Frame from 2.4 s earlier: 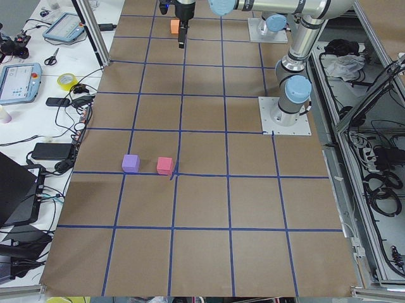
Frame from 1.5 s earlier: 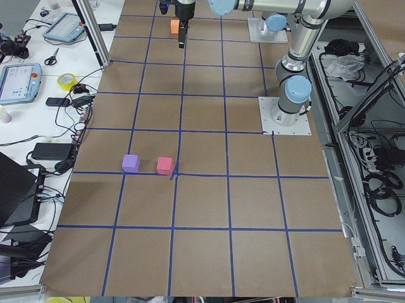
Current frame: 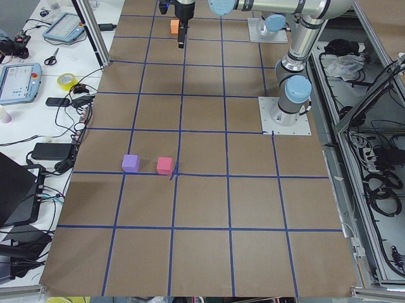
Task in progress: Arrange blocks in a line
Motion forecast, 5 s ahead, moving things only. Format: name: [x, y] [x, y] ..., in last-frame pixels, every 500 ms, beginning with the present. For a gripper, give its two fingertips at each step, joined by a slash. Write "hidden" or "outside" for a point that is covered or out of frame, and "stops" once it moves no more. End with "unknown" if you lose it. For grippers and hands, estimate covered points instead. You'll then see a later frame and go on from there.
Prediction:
orange block: [175, 27] [175, 27] [175, 27] [175, 27] [175, 26] [175, 24] [172, 38] [170, 52] [168, 59] [167, 67] [166, 68]
robot's right gripper: outside [180, 4]/outside [172, 18]/[171, 10] [172, 27]/[173, 19] [174, 30]/[174, 23] [171, 28]/[172, 23] [169, 41]/[169, 35] [167, 60]/[167, 54] [165, 69]/[165, 64] [163, 66]/[164, 57] [164, 48]/[165, 38]

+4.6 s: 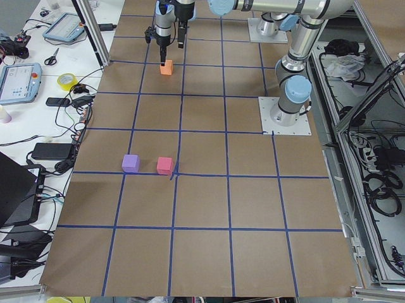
orange block: [166, 68] [166, 68] [166, 68] [166, 68] [166, 68] [166, 68] [166, 68] [166, 68] [166, 68] [161, 74] [148, 89]
robot's left gripper: [181, 49]/[182, 36] [176, 52]/[178, 39] [166, 58]/[168, 46] [160, 60]/[162, 48] [159, 60]/[160, 49] [162, 65]/[164, 55] [164, 69]/[165, 59] [164, 72]/[165, 61] [164, 72]/[165, 64] [163, 69]/[163, 63] [147, 78]/[146, 72]
robot's right gripper: [163, 65]/[164, 56] [165, 43]/[165, 33] [170, 16]/[170, 6] [184, 4]/outside outside outside stops

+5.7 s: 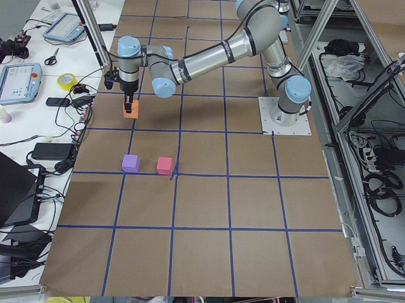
orange block: [131, 109] [136, 140] [140, 149] [143, 156] [147, 162] stops
robot's left gripper: [129, 110]/[130, 103] [132, 143]/[134, 135] [140, 162]/[141, 154] [142, 167]/[144, 158] [144, 168]/[145, 159] [145, 169]/[147, 160] [145, 169]/[147, 160] [145, 172]/[149, 156] [144, 157]/[148, 140] [152, 123]/[157, 106] [173, 101]/[176, 84]

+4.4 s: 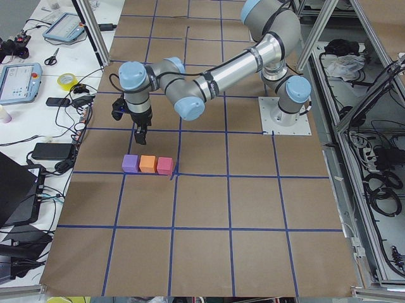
robot's left gripper: [150, 128]/[155, 110] [171, 103]/[174, 86] [171, 75]/[174, 59] [171, 53]/[172, 40] [174, 46]/[175, 34] stops

